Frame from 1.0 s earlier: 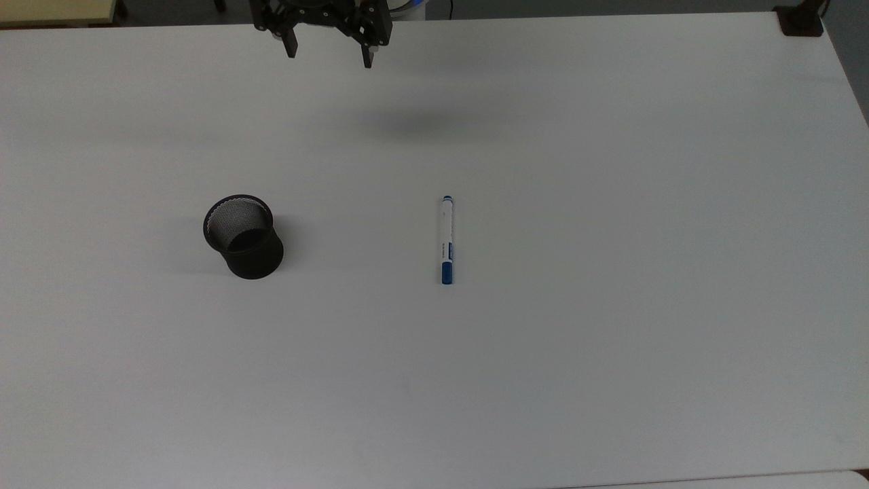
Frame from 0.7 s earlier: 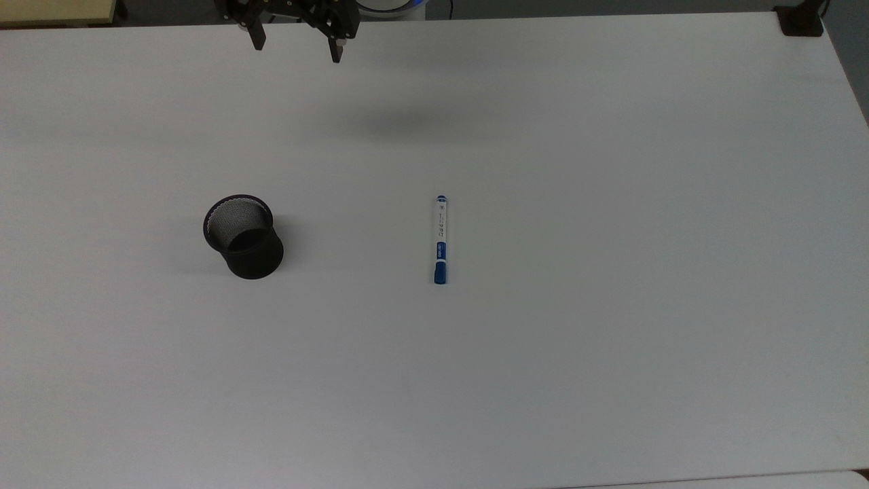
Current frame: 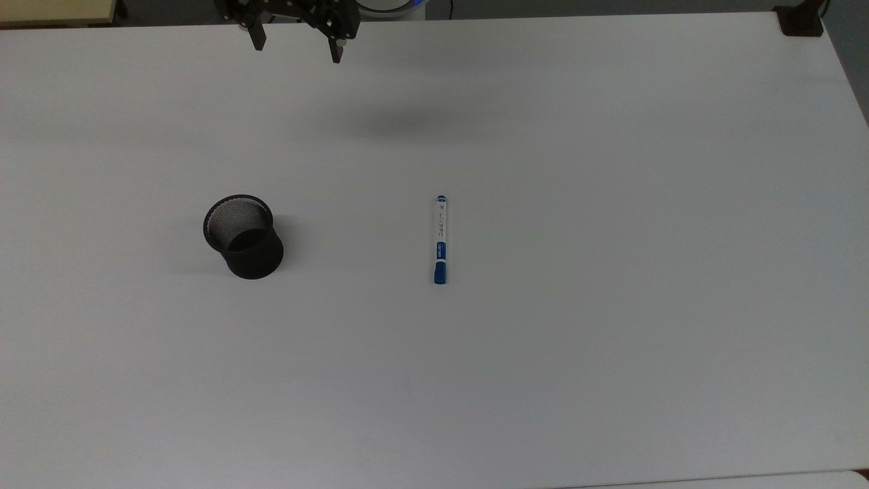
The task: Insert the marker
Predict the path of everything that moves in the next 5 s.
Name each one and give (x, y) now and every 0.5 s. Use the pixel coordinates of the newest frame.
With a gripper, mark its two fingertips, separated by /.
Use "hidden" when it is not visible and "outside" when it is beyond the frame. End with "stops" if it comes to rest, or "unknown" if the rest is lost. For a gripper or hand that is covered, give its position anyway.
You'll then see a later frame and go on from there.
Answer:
blue and white marker: (441, 240) (441, 240) (441, 240) (441, 240) (441, 240) (441, 240) (441, 240) (441, 240) (441, 240) (437, 239) (367, 219)
gripper: (265, 50)/(335, 60) (265, 50)/(335, 61) (279, 69)/(347, 79) (325, 119)/(390, 124) (366, 185)/(422, 189) (385, 230)/(425, 233) (415, 235)/(445, 238) (424, 273)/(455, 276) (427, 279)/(454, 282) (434, 282)/(447, 283) (413, 278)/(426, 280)

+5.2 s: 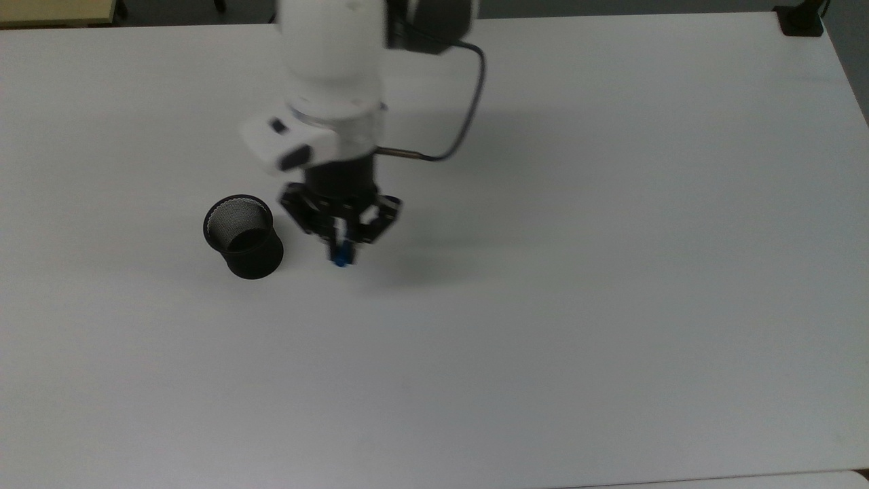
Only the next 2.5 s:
blue and white marker: (342, 212) (211, 203) (167, 219) (206, 232) (219, 237) (241, 243)
gripper: (351, 262)/(366, 264) (167, 225)/(183, 230) (131, 244)/(145, 249) (176, 252)/(190, 255) (171, 248)/(199, 256) (175, 239)/(220, 252)

